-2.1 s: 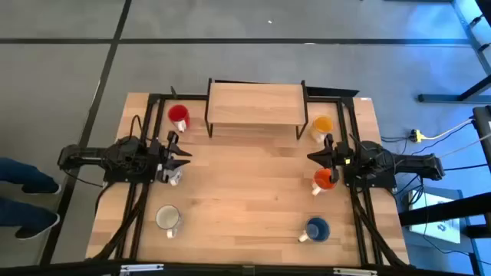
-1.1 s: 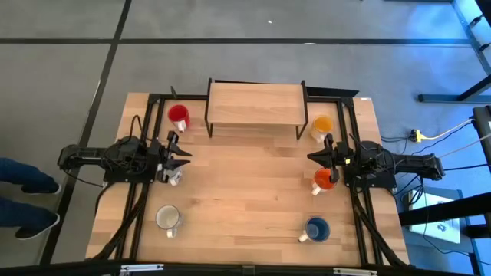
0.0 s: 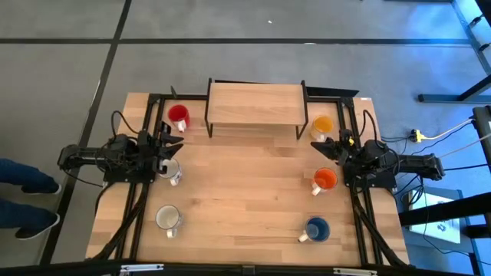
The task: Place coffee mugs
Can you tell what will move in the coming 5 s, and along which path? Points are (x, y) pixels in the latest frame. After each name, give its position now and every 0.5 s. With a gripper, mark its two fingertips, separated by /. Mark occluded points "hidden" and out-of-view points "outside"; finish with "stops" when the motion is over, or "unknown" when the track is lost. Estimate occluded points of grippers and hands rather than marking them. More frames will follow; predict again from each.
robot's left gripper: (183, 139)/(183, 144) (178, 128)/(177, 131) (189, 126)/(189, 128) (191, 110)/(192, 113) (189, 93)/(193, 95) (180, 100)/(184, 102) (177, 104)/(185, 108) (180, 111)/(187, 115) (182, 114)/(189, 118) (184, 119)/(189, 122) (186, 121)/(187, 121)

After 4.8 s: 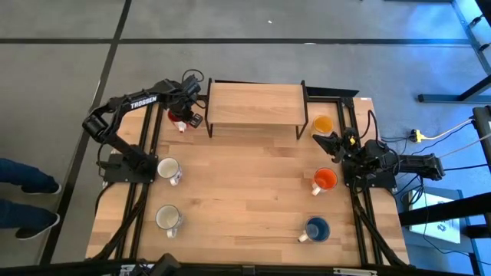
red mug: (180, 117) (176, 113) (183, 94) (213, 78) (229, 78) (220, 79) (218, 81) (215, 84) stops
robot's left gripper: (187, 121)/(188, 121) (184, 117)/(184, 117) (193, 96)/(194, 96) (216, 83)/(217, 83) (233, 82)/(233, 83) (224, 79)/(225, 79) (223, 82)/(223, 83) (221, 86)/(221, 86) (221, 89)/(221, 89) (221, 91)/(223, 93) (220, 90)/(224, 92)
robot's right gripper: (313, 137)/(313, 137) (313, 137)/(313, 137) (312, 138)/(312, 138) (311, 143)/(311, 143) stops

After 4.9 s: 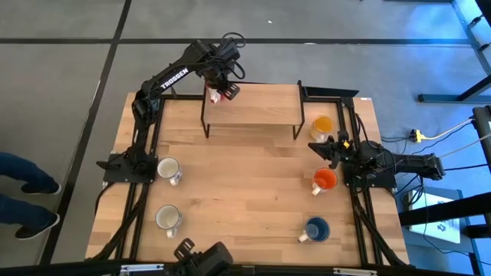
white mug with blue floral pattern: (170, 171) (170, 171) (170, 171) (170, 171) (170, 171) (170, 171) (170, 171) (170, 171) (170, 171) (177, 168) (187, 164)
robot's left gripper: (220, 90)/(224, 93) (220, 81)/(224, 84) (225, 88)/(228, 93) (221, 109)/(223, 115) (200, 128)/(202, 133) (188, 151)/(189, 156) (176, 157)/(176, 162) (172, 153)/(172, 160) (170, 157)/(170, 164) (172, 161)/(172, 162) (185, 153)/(185, 154)

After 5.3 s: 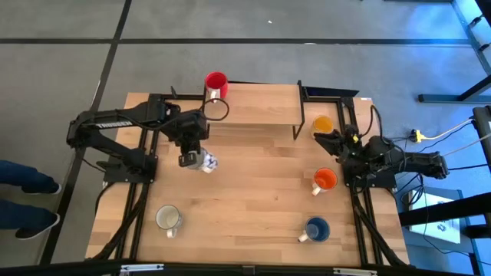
white mug with blue floral pattern: (203, 160) (224, 157) (232, 152) (237, 146) (242, 140) (240, 138) (244, 120) (244, 100) (243, 81) stops
robot's left gripper: (197, 149)/(197, 150) (217, 147)/(217, 148) (229, 132)/(230, 133) (231, 131)/(232, 131) (231, 131)/(232, 132) (231, 130)/(233, 134) (206, 116)/(208, 122) (181, 112)/(182, 117) (187, 115)/(189, 121) stops
robot's right gripper: (315, 139)/(314, 135) (286, 141)/(287, 132) (264, 150)/(266, 140) (249, 151)/(251, 142) (246, 149)/(247, 144) (247, 147)/(247, 145) (252, 134)/(253, 132) (246, 100)/(248, 99) (241, 86)/(243, 86) (239, 91)/(240, 90) (238, 92)/(240, 91)

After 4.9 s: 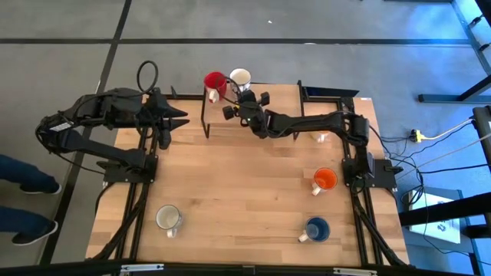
white mug with blue stripes: (170, 219) (170, 219) (170, 219) (170, 219) (170, 219) (170, 219) (170, 219) (170, 219) (170, 220) (171, 220) (182, 211)
robot's left gripper: (188, 115)/(189, 120) (188, 114)/(189, 120) (187, 111)/(189, 117) (187, 113)/(189, 118) (201, 134)/(201, 139) (198, 176)/(198, 182) (177, 196)/(176, 202) (161, 197)/(162, 208) (166, 201)/(167, 212) (168, 203)/(169, 209) (177, 209)/(177, 209)
robot's right gripper: (238, 92)/(240, 91) (236, 93)/(241, 91) (235, 91)/(244, 88) (231, 115)/(236, 107) (249, 178)/(249, 167) (272, 214)/(272, 202) (280, 216)/(281, 204) (282, 214)/(282, 202) (282, 212)/(283, 200) (281, 209)/(282, 197) (278, 210)/(279, 198)

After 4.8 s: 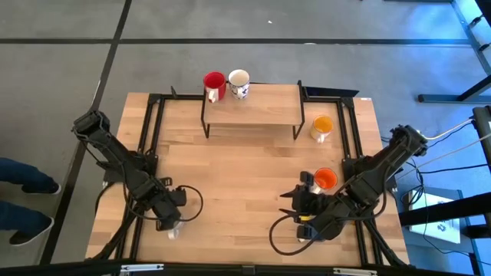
white mug with blue stripes: (171, 221) (199, 197) (222, 176) (225, 169) (227, 164) (227, 161) (233, 146) (253, 113) (265, 88) stops
robot's left gripper: (172, 208)/(172, 209) (201, 189)/(201, 190) (213, 166)/(213, 166) (217, 157)/(217, 158) (218, 157)/(219, 157) (218, 156)/(219, 157) (201, 135)/(204, 141) (175, 123)/(178, 130) (169, 121)/(171, 128) (169, 118)/(171, 125) (169, 114)/(171, 122)
robot's right gripper: (280, 210)/(281, 199) (273, 201)/(275, 189) (250, 187)/(254, 176) (236, 183)/(240, 172) (232, 174)/(236, 166) (233, 172)/(234, 170) (239, 161)/(240, 158) (260, 121)/(262, 120) (266, 96)/(268, 95) (263, 92)/(265, 91) (263, 92)/(264, 91)

